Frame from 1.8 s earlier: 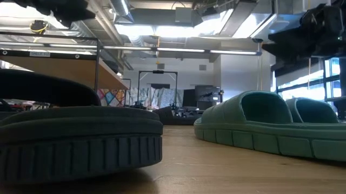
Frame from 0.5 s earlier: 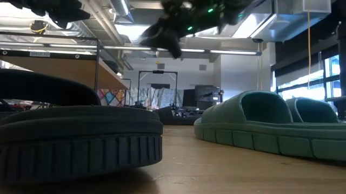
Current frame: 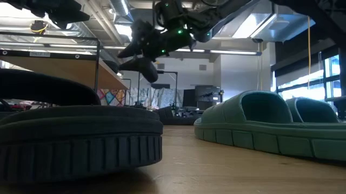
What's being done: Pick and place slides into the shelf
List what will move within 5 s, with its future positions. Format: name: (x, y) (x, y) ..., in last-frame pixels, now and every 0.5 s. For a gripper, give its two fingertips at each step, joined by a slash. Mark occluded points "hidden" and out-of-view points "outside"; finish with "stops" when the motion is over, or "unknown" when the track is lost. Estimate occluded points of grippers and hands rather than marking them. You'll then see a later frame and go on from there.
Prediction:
black slide sandal: (101, 65) (100, 65) (98, 65) (98, 65) (98, 65) (97, 65) (96, 65) (94, 64) (93, 64) (97, 61) (99, 56)
wooden shelf with black metal frame: (59, 81) (59, 81) (58, 81) (57, 81) (57, 81) (56, 81) (55, 81) (53, 81) stops
robot's left gripper: (89, 18)/(81, 9) (89, 19)/(80, 10) (89, 19)/(81, 11) (89, 19)/(82, 11) (89, 19)/(82, 11) (89, 19)/(82, 11) (89, 19)/(82, 11) (89, 21)/(81, 14) (89, 21)/(81, 14) stops
robot's right gripper: (118, 68)/(118, 57) (113, 67)/(113, 56) (112, 67)/(112, 57) (110, 69)/(111, 58) (111, 67)/(111, 59) (112, 68)/(111, 59) (108, 73)/(109, 63) (106, 72)/(107, 64) (108, 69)/(108, 67) (118, 62)/(117, 59) (119, 53)/(118, 50)

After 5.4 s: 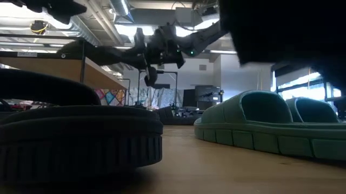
black slide sandal: (90, 54) (103, 57) (106, 62) (107, 65) (106, 66) (106, 68) stops
robot's left gripper: (85, 10)/outside outside outside outside outside stops
robot's right gripper: (119, 58)/(118, 55) (130, 60)/(129, 57) (127, 68)/(127, 65) (126, 70)/(125, 67) (124, 75)/(123, 72) (123, 75)/(122, 71) (124, 76)/(122, 69) (122, 78)/(121, 68) (132, 90)/(133, 83) (155, 74)/(157, 76) (119, 42)/(118, 47)

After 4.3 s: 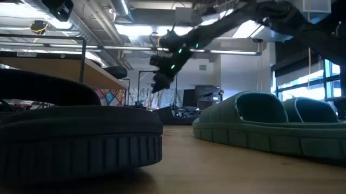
robot's left gripper: outside outside outside outside outside outside (75, 2)/outside stops
robot's right gripper: (153, 92)/(156, 89) (137, 31)/(132, 39) (111, 49)/(112, 53) (113, 59)/(116, 63) (117, 67)/(121, 69) (118, 65)/(121, 67) (130, 32)/(127, 36) outside (49, 56)/(57, 54) (64, 107)/(75, 95) (54, 98)/(68, 88)

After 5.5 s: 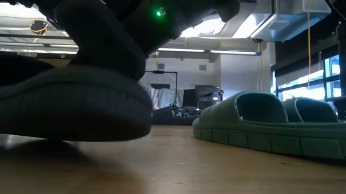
black slide sandal: (68, 101) (127, 51) (159, 25) (154, 29) (156, 29) (162, 38) (155, 50) (149, 60) stops
robot's left gripper: (75, 3)/outside (75, 3)/outside (75, 3)/outside (75, 3)/outside (75, 3)/outside (75, 3)/outside (75, 3)/outside (80, 7)/outside outside outside outside
robot's right gripper: (58, 87)/(59, 86) (143, 6)/(143, 6) (152, 27)/(152, 27) (153, 25)/(153, 25) (159, 29)/(159, 29) (161, 34)/(161, 34) (155, 37)/(155, 37) (148, 58)/(148, 57) (149, 52)/(149, 52) stops

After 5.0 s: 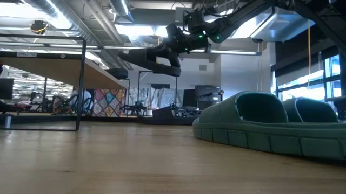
black slide sandal: (149, 61) (149, 61) (152, 53) (155, 44) (158, 35) (161, 28) (161, 27) (157, 26) (147, 27) (133, 30) (123, 29)
robot's left gripper: outside outside outside/(121, 6) (124, 16)/(123, 24) (133, 23)/(130, 31) (140, 25)/(136, 32) (139, 30)/(138, 32) (134, 25)/(134, 26) (125, 23)/(125, 25) (104, 25)/(103, 26) (101, 25)/(101, 26)
robot's right gripper: (149, 53)/(149, 53) (149, 53)/(149, 53) (147, 52)/(147, 52) (163, 23)/(163, 23) (164, 26)/(164, 25) (164, 25)/(164, 25) (165, 25)/(164, 25) (164, 30)/(163, 29) (166, 35)/(163, 32) (161, 37)/(160, 31) (168, 51)/(165, 41)

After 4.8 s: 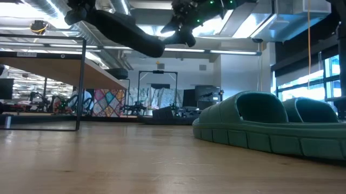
black slide sandal: (124, 31) (122, 25) (120, 27) (122, 27) (124, 25) (125, 25) (130, 22) (134, 19) (131, 16) (120, 28) (119, 49)
robot's left gripper: (101, 25)/(101, 27) (101, 26)/(101, 27) (99, 28)/(98, 29) (100, 28)/(99, 29) (101, 26)/(101, 27) (102, 25)/(101, 27) (102, 24)/(101, 29) (94, 23)/(96, 27) (76, 22)/(80, 21) (64, 28)/(68, 24) (65, 31)/(68, 26)
robot's right gripper: (163, 44)/(160, 35) (163, 44)/(162, 34) (162, 41)/(162, 30) (157, 35)/(157, 25) (158, 34)/(157, 28) (159, 35)/(159, 33) (159, 35)/(159, 33) (159, 31)/(159, 29) (155, 26)/(156, 24) (143, 39)/(144, 38) (140, 59)/(141, 57)

